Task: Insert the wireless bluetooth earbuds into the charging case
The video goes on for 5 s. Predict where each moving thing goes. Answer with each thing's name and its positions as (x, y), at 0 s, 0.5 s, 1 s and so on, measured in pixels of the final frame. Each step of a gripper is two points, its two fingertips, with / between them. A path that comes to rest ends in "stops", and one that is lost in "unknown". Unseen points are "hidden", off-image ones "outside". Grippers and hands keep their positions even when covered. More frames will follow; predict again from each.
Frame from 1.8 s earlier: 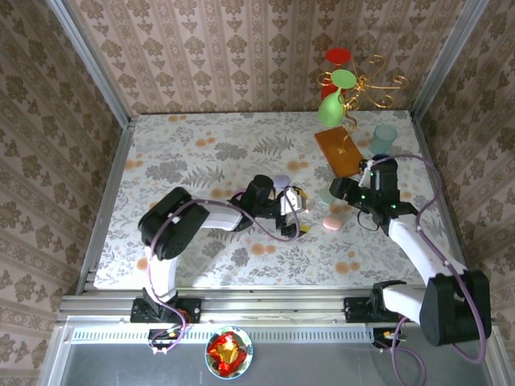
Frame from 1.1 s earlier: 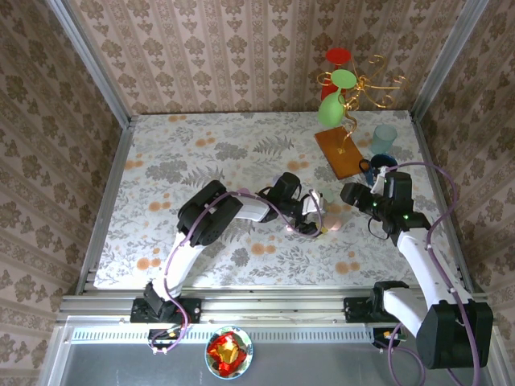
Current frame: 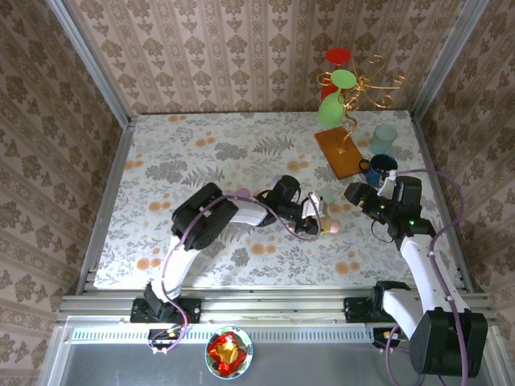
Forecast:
pink charging case: (332, 226) (313, 213) (293, 200) (289, 191) (287, 182) (280, 176) (278, 177) stops
robot's left gripper: (328, 220)/(328, 228) (305, 195)/(305, 204) (287, 194)/(289, 203) (286, 189)/(289, 203) (272, 171)/(280, 196) (275, 174)/(280, 193) (279, 176)/(282, 190) stops
robot's right gripper: (346, 189)/(359, 198) (324, 183)/(331, 192) (293, 191)/(299, 199) (294, 190)/(295, 193) (293, 177)/(293, 180) (286, 171)/(285, 175) (283, 171)/(282, 175) stops

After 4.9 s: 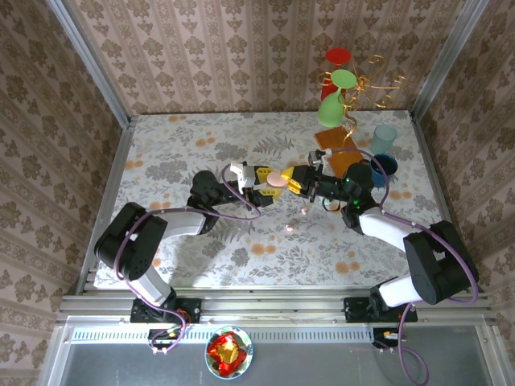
pink charging case: (277, 179) (277, 179) (277, 179) (278, 181) (277, 183) (276, 183) (277, 184) (277, 184) (277, 183) (272, 178) (264, 173)
robot's left gripper: (279, 176)/(282, 190) (279, 176)/(282, 189) (279, 177)/(281, 188) (279, 179)/(281, 189) (277, 184)/(279, 194) (277, 183)/(279, 193) (278, 183)/(280, 193) (278, 183)/(280, 193) (280, 188)/(281, 197) (273, 179)/(275, 189) (264, 175)/(267, 184)
robot's right gripper: (282, 174)/(282, 178) (283, 174)/(282, 178) (282, 174)/(282, 178) (287, 170)/(290, 177) (282, 188)/(295, 175) (280, 186)/(295, 172) (277, 191)/(291, 174) (277, 182)/(292, 166) (278, 178)/(295, 163) (299, 183)/(318, 173) (305, 195)/(320, 199)

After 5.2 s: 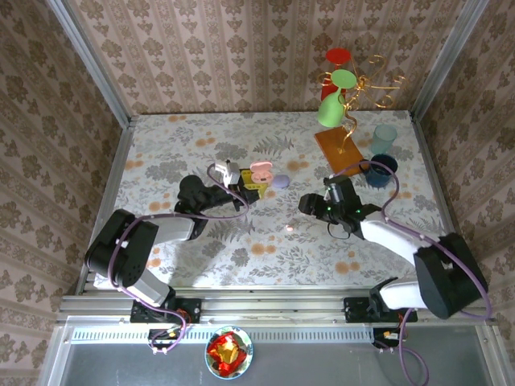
pink charging case: (262, 172) (260, 173) (259, 172) (258, 174) (251, 173) (237, 170) (223, 166) (225, 168) (228, 169) (233, 173) (249, 182)
robot's left gripper: (263, 176)/(266, 184) (261, 177)/(264, 185) (260, 176)/(264, 184) (259, 177)/(262, 185) (252, 177)/(256, 184) (226, 170)/(232, 176) (224, 171)/(230, 177) (225, 172)/(231, 178) (225, 172)/(231, 178) (234, 177)/(239, 183) (251, 187)/(254, 195)
robot's right gripper: (302, 203)/(316, 208) (298, 204)/(312, 210) (295, 201)/(308, 206) (292, 199)/(304, 204) (291, 192)/(304, 195) (295, 203)/(311, 196) (299, 212)/(308, 205) (303, 210)/(309, 205) (305, 208)/(308, 206) (303, 201)/(307, 200) (290, 196)/(294, 196)

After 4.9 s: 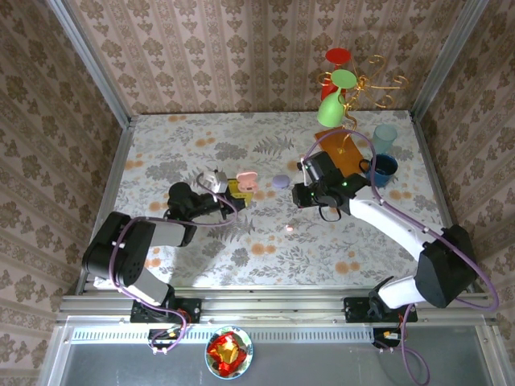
pink charging case: (247, 181) (255, 187) (260, 195) (259, 193) (255, 189) (251, 185) (248, 182) stops
pink earbud: hidden (269, 199) (263, 198) (262, 197) (258, 193) (254, 190) (251, 186) stops
pink earbud: (290, 228) (290, 228) (290, 228) (290, 228) (290, 228) (290, 228) (289, 228) (288, 228) (285, 227) (280, 225) (279, 225)
robot's left gripper: (248, 186)/(252, 193) (256, 191)/(258, 200) (262, 198)/(263, 207) (261, 196)/(262, 205) (259, 194)/(261, 203) (256, 192)/(257, 201) (248, 185)/(251, 194) stops
robot's right gripper: (295, 196)/(299, 195) (271, 201)/(275, 200) (263, 196)/(267, 194) (263, 197)/(266, 195) (263, 197)/(268, 195) (263, 196)/(275, 190) (292, 211)/(304, 212) (289, 223)/(297, 229) (284, 223)/(291, 229) (279, 216)/(285, 222) (281, 220)/(287, 225)

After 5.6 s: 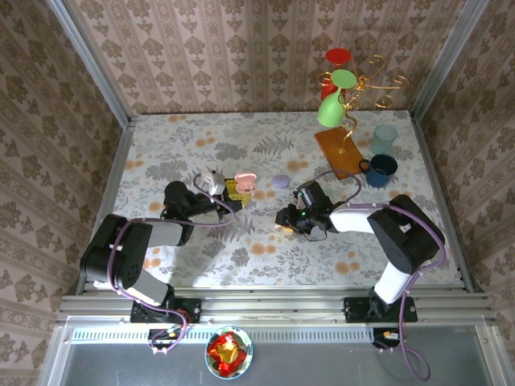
pink charging case: (245, 183) (245, 184) (251, 186) (261, 189) (268, 193) stops
pink earbud: (249, 188) (249, 188) (255, 190) (265, 193) (270, 196) hidden hidden hidden (272, 198) stops
pink earbud: (278, 225) (277, 225) (279, 214) (277, 200) hidden (265, 198) stops
robot's left gripper: (247, 186)/(249, 195) (247, 187)/(250, 195) (251, 188)/(254, 197) (262, 191)/(266, 200) (267, 194)/(272, 203) stops
robot's right gripper: (276, 222)/(282, 225) (277, 223)/(281, 225) (282, 216)/(285, 217) (280, 194)/(283, 194) (273, 195)/(276, 194) (267, 195)/(271, 194) (266, 197)/(270, 196) (267, 198)/(276, 196) (274, 190)/(283, 188) (264, 175)/(274, 174) (269, 187)/(277, 187)

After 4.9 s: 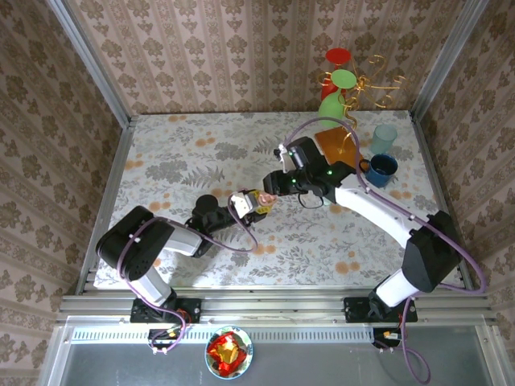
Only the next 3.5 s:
pink charging case: (266, 198) (269, 187) (271, 181) (273, 183) (291, 195) (296, 218) stops
robot's left gripper: (266, 196)/(271, 205) (268, 184)/(273, 192) (273, 180)/(277, 188) (273, 179)/(280, 194) (265, 190)/(277, 215) (268, 207)/(278, 233) (244, 182)/(262, 204) (166, 170)/(197, 176)
robot's right gripper: (266, 185)/(273, 184) (278, 183)/(288, 188) (274, 178)/(277, 187) (276, 179)/(277, 183) (291, 190)/(294, 194) (296, 212)/(300, 216) (304, 196)/(319, 203) (346, 176)/(375, 178)

